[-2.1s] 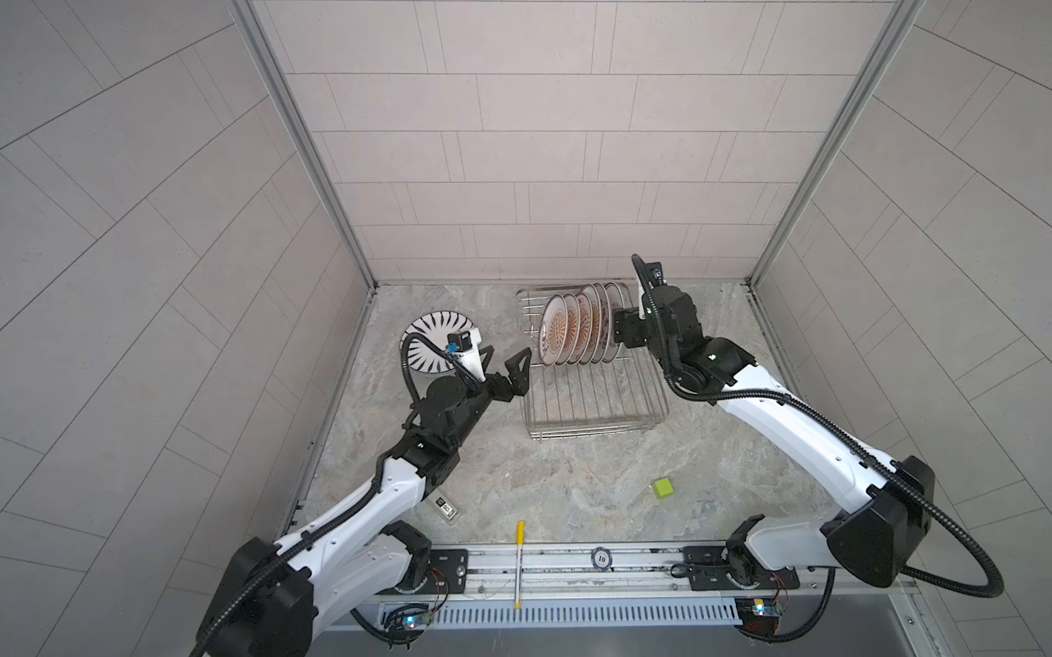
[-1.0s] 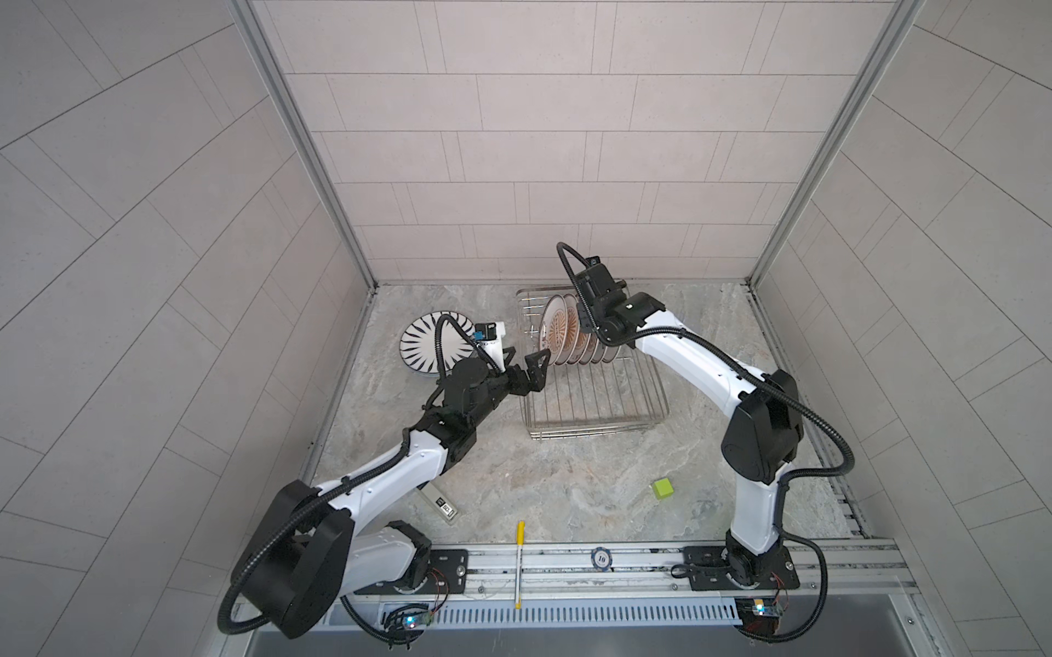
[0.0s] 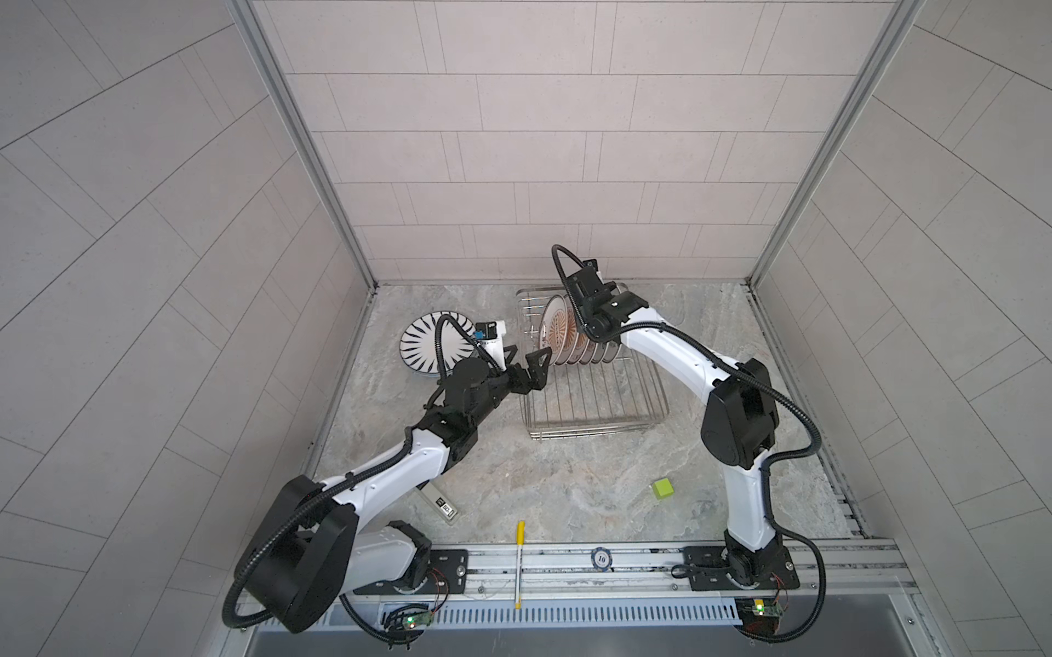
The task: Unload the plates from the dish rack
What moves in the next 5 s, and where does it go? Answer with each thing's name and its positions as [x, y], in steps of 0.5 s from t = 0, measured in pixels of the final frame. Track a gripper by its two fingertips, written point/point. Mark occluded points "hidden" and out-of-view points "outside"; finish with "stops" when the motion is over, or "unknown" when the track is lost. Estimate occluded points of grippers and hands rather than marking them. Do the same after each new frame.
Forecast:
white plate with orange sunburst: [592, 322] [592, 322] [592, 322] [595, 320] [601, 319] [616, 317] [620, 322] [603, 336] [593, 342] [586, 341] [580, 341]
left gripper: [516, 347]/[551, 348] [516, 345]/[551, 347] [516, 345]/[550, 346] [515, 345]/[549, 345] [515, 346]/[549, 345] [515, 347]/[549, 346] [525, 348]/[557, 349] [545, 353]/[570, 357] [555, 355]/[569, 358] [553, 353]/[560, 355] [547, 351]/[552, 353]
right gripper: [582, 324]/[593, 327] [585, 325]/[592, 327] [586, 325]/[593, 327] [591, 325]/[598, 327] [600, 325]/[607, 327] [620, 325]/[627, 327] [631, 326]/[636, 330] [631, 328]/[636, 332] [626, 328]/[631, 332] [619, 326]/[624, 331] [613, 327]/[617, 331]

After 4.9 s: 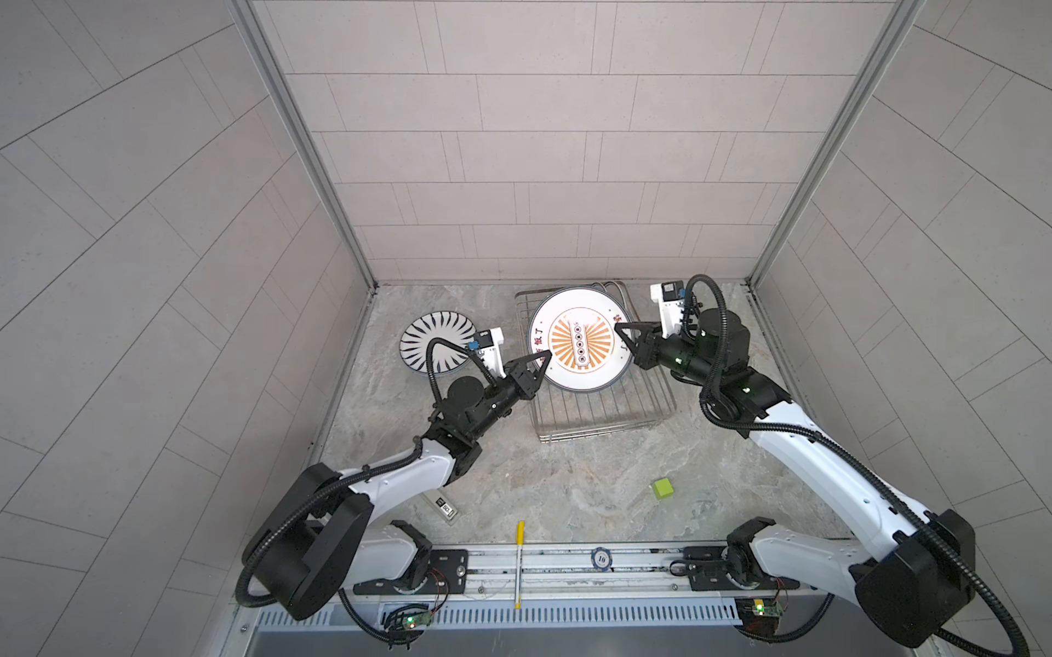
white plate with orange sunburst: [580, 340] [579, 343] [577, 343] [559, 337] [510, 345] [473, 365] [468, 394] [471, 407] stops
left gripper: [547, 351]/[552, 353] [544, 351]/[549, 353] [542, 351]/[547, 353] [524, 350]/[529, 350] [480, 365]/[485, 364] [447, 389]/[451, 388] [444, 419]/[448, 416] stops
right gripper: [615, 325]/[618, 330] [605, 335]/[613, 337] [602, 337]/[618, 350] [620, 333]/[628, 360] [569, 344]/[580, 369] [519, 361]/[535, 384] [488, 380]/[510, 402] [478, 392]/[500, 413] [475, 397]/[498, 418] [478, 399]/[501, 420] [483, 400]/[505, 421]

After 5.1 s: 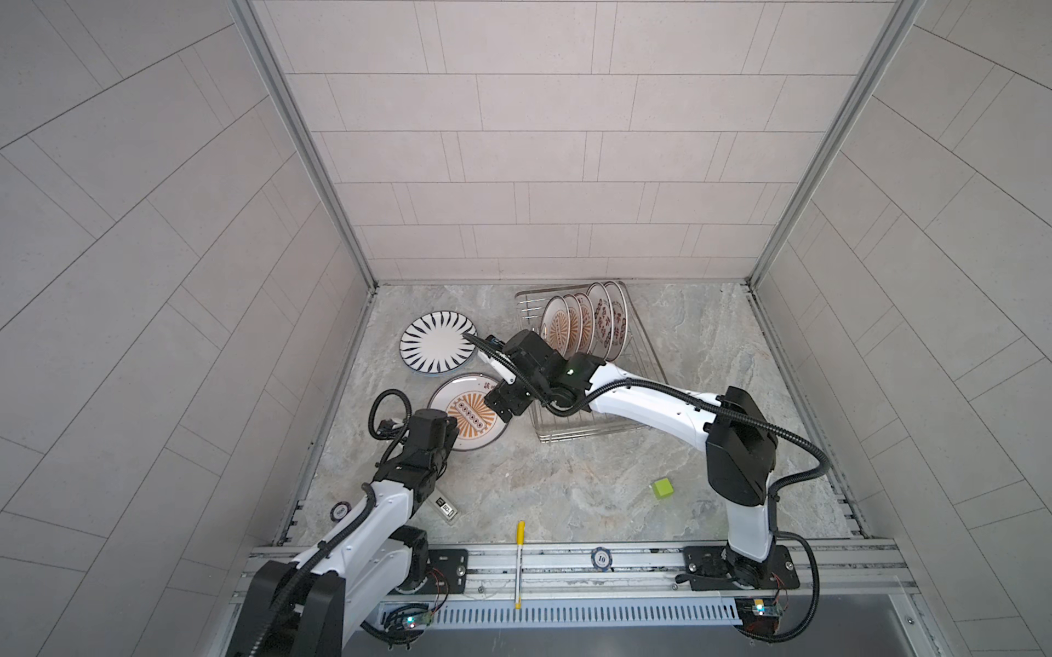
white plate with red characters: [603, 320] [603, 320] [603, 320] [603, 320] [603, 320] [603, 320] [603, 320] [604, 320] [607, 320] [620, 317] [631, 315]
left gripper: [450, 424]/[455, 419] [429, 409]/[449, 414] [436, 378]/[459, 393] [501, 357]/[531, 357] [540, 349]/[574, 348] [545, 347]/[580, 349] [548, 348]/[582, 351] [549, 346]/[583, 349] [546, 343]/[581, 345] [541, 341]/[576, 344] [536, 342]/[570, 345]
right gripper: [483, 399]/[505, 420] [510, 388]/[529, 414] [582, 363]/[588, 389] [623, 338]/[625, 366] [625, 317]/[627, 345] [605, 310]/[611, 332] [592, 321]/[604, 329] [593, 324]/[602, 327] [603, 325]/[608, 327] [617, 323]/[622, 326] [630, 322]/[634, 325]

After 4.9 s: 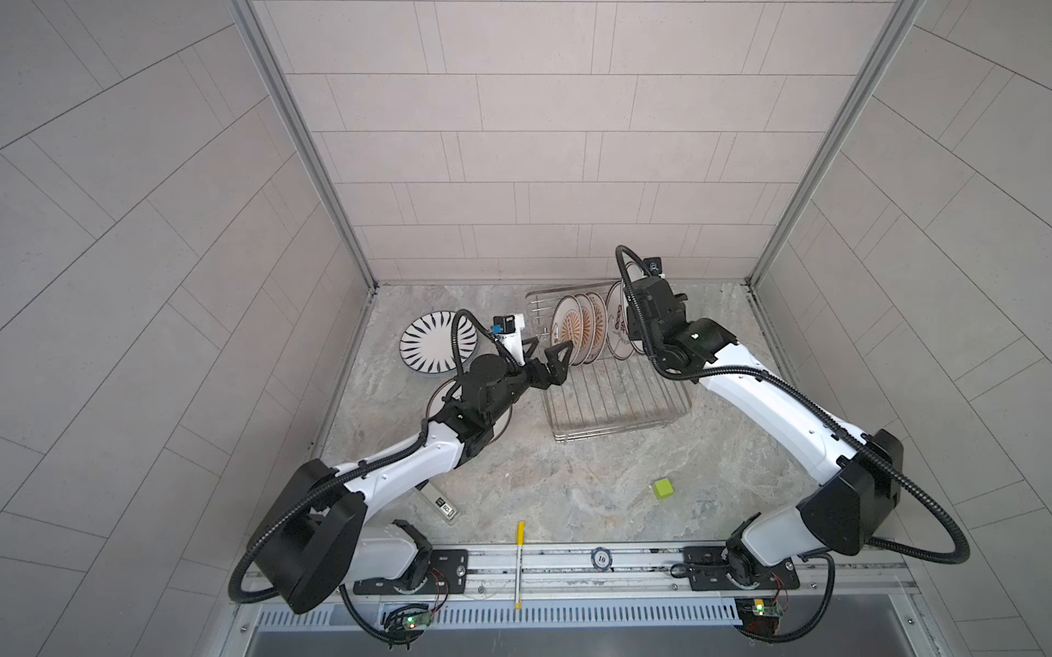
white plate with red characters: [630, 315] [639, 315] [616, 328] [599, 334] [587, 336] [570, 338] [540, 338] [502, 350] [469, 375] [454, 393] [458, 404]
left gripper: [537, 340]/[572, 343] [528, 344]/[561, 348] [535, 349]/[563, 357] [545, 351]/[561, 356] [548, 349]/[555, 351] [534, 351]/[538, 351] [506, 357]/[510, 357] [476, 374]/[479, 373] [452, 403]/[455, 401] [443, 422]/[446, 418] [446, 428]/[450, 424]
right gripper: [628, 322]/[633, 325] [649, 319]/[653, 325] [634, 328]/[639, 332] [618, 332]/[623, 335] [607, 333]/[611, 336] [601, 334]/[613, 343] [590, 339]/[608, 358] [560, 351]/[578, 376] [521, 369]/[540, 392] [499, 382]/[519, 405] [497, 384]/[518, 407]

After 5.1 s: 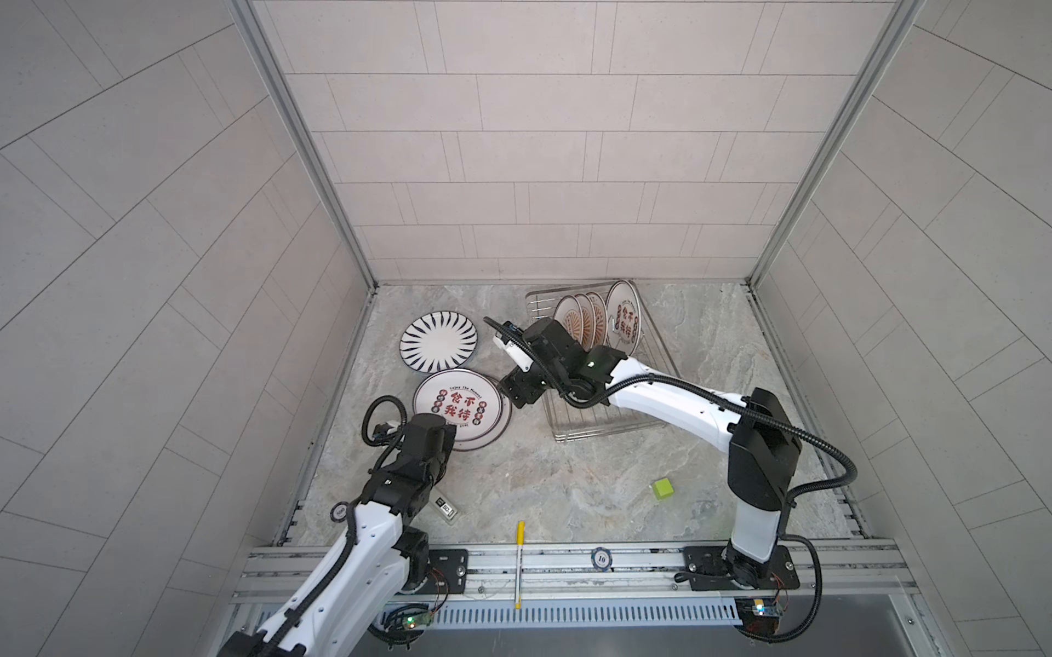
left gripper: [447, 429]/[450, 425] [450, 426]/[453, 423] [452, 423]/[456, 420] [451, 421]/[459, 422] [448, 416]/[464, 424] [447, 408]/[467, 419] [446, 404]/[468, 416] [442, 397]/[468, 410] [442, 381]/[466, 378] [491, 356]/[523, 352] [533, 353]/[568, 353]
right gripper: [496, 384]/[518, 407] [498, 385]/[518, 408] [498, 386]/[519, 409] [500, 386]/[520, 409] [505, 385]/[524, 410] [509, 383]/[529, 408] [514, 382]/[534, 409] [521, 380]/[541, 407] [560, 358]/[574, 390] [625, 320]/[627, 350] [630, 304]/[631, 332]

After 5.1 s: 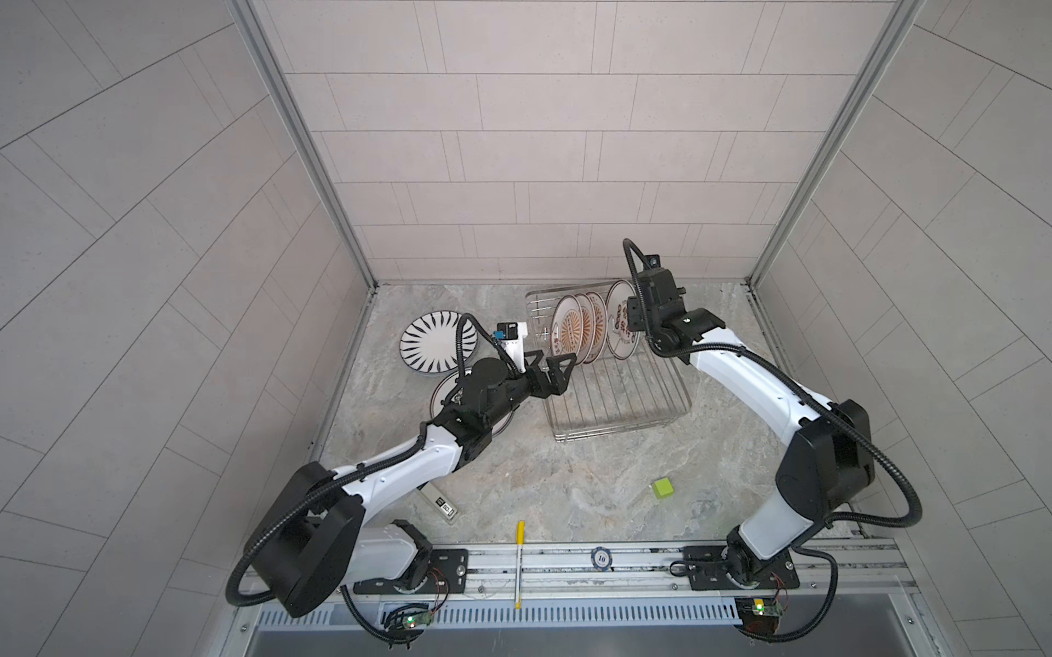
white plate with red characters: [623, 319] [623, 319] [624, 319] [629, 318] [647, 315] [641, 318] [610, 329] [587, 342] stops
left gripper: [541, 353]/[575, 355] [542, 352]/[577, 354] [542, 351]/[576, 352] [541, 350]/[574, 351] [536, 348]/[570, 351] [526, 349]/[559, 352] [520, 351]/[550, 356] [530, 352]/[549, 357] [538, 353]/[546, 354] stops
right gripper: [628, 302]/[630, 330] [618, 314]/[627, 330] [618, 322]/[628, 328] [625, 323]/[631, 326] [644, 323]/[649, 326] [653, 323]/[657, 328] [640, 326]/[644, 331] [620, 334]/[624, 338] [615, 337]/[619, 340] stops

